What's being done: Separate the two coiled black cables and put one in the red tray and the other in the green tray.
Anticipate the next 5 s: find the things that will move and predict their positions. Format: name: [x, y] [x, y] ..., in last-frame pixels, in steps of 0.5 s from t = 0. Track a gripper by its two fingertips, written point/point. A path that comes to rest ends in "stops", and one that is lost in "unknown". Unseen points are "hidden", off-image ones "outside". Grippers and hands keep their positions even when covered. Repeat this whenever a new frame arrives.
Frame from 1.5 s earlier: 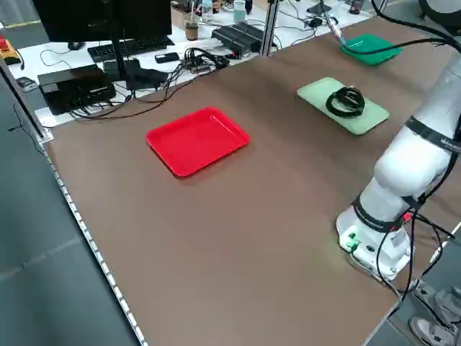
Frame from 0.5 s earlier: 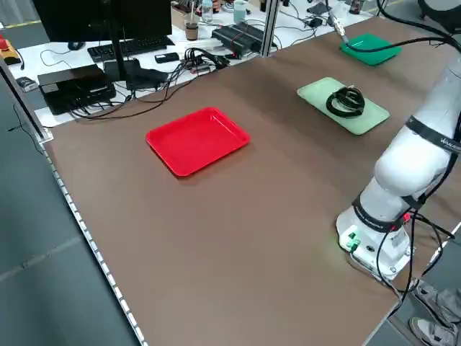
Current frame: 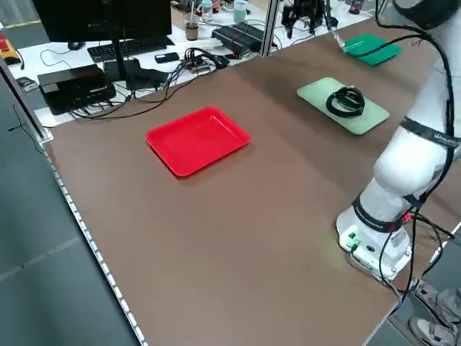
large coiled black cable: [345, 103] [345, 103] [345, 103] [344, 102] [343, 102] [341, 99] [339, 96] [347, 78] [355, 59] [362, 38] [368, 37]
small coiled black cable: [350, 97] [350, 97] [350, 97] [349, 96] [349, 96] [347, 94] [344, 91] [353, 74] [361, 55] [370, 35] hidden
black robot gripper: [290, 38]/[313, 35] [303, 68]/[326, 65] [316, 99]/[339, 96] [320, 100]/[336, 98] [323, 102]/[333, 100] [325, 101]/[331, 99] [324, 98]/[330, 97] [330, 79]/[336, 78] [336, 60]/[342, 58] [344, 40]/[349, 39] [348, 40]/[354, 38]

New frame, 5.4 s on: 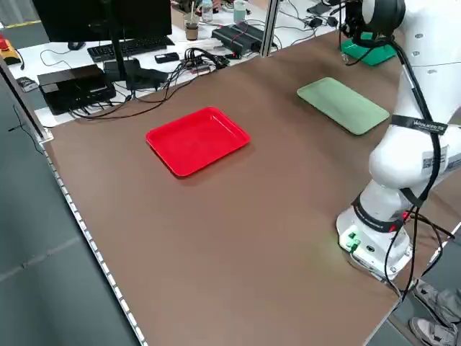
large coiled black cable: [372, 35] [372, 35] [372, 35] [369, 34] [365, 34] [361, 33] [311, 48] [273, 71] [243, 99] [212, 127] [200, 137]
small coiled black cable: hidden hidden hidden hidden hidden hidden [381, 37] [380, 40] [378, 45] [377, 50] [376, 52]
black robot gripper: [352, 39]/[357, 37] [352, 39]/[357, 37] [352, 38]/[357, 37] [350, 38]/[355, 36] [346, 37]/[352, 35] [343, 36]/[349, 35] [293, 50]/[299, 50] [255, 74]/[261, 73] [224, 103]/[231, 102] [194, 132]/[201, 130] [181, 123]/[196, 119]

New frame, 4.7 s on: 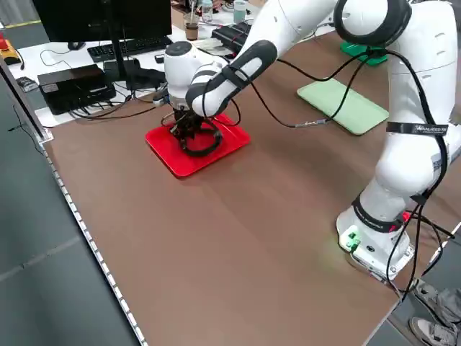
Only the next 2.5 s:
black robot gripper: [181, 143]/[189, 142] [181, 109]/[201, 104] [181, 81]/[210, 74] outside outside outside

